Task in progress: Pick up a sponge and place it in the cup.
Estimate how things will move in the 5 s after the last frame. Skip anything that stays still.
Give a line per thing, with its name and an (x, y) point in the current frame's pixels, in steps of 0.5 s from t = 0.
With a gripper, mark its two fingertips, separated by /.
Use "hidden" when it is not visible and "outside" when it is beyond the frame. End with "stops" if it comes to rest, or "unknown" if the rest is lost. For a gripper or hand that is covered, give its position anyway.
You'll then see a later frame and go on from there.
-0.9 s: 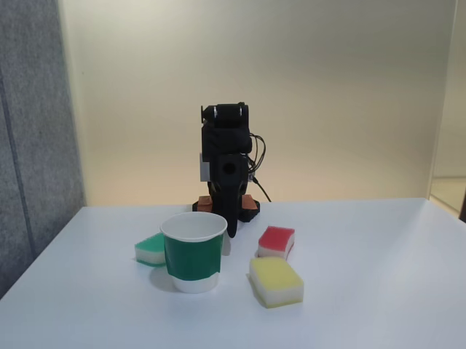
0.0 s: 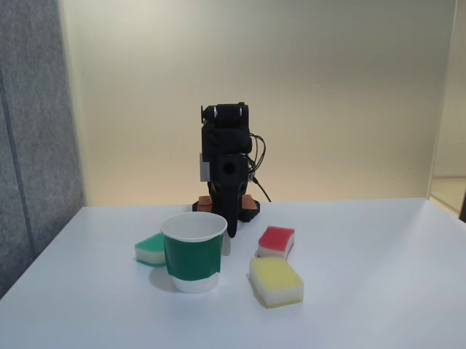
red and white sponge: (277, 244) (277, 244) (277, 244) (277, 244) (277, 244) (277, 244) (277, 244) (278, 244) (283, 244) (287, 245) (285, 221)
black robot gripper: (231, 235)/(232, 237) (231, 235)/(232, 237) (229, 235)/(230, 237) (229, 219)/(231, 220) (254, 206)/(257, 207) (277, 212)/(281, 215) (287, 222)/(294, 224) (258, 230)/(295, 232) (265, 237)/(297, 239) (273, 244)/(298, 245) (272, 219)/(289, 222)

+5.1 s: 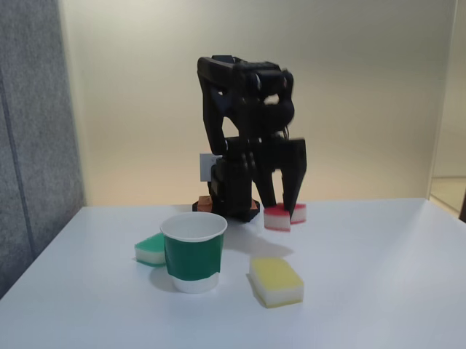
red and white sponge: (285, 217) (255, 174) (208, 177) (197, 211) (195, 243) stops
black robot gripper: (272, 214)/(288, 217) (249, 177)/(257, 179) (205, 181)/(208, 183) (182, 189)/(195, 187) (174, 191)/(197, 185) (204, 175)/(216, 171) (233, 158)/(236, 156) (229, 189)/(230, 190) (233, 214)/(235, 216) (241, 230)/(243, 232) (225, 239)/(226, 242)

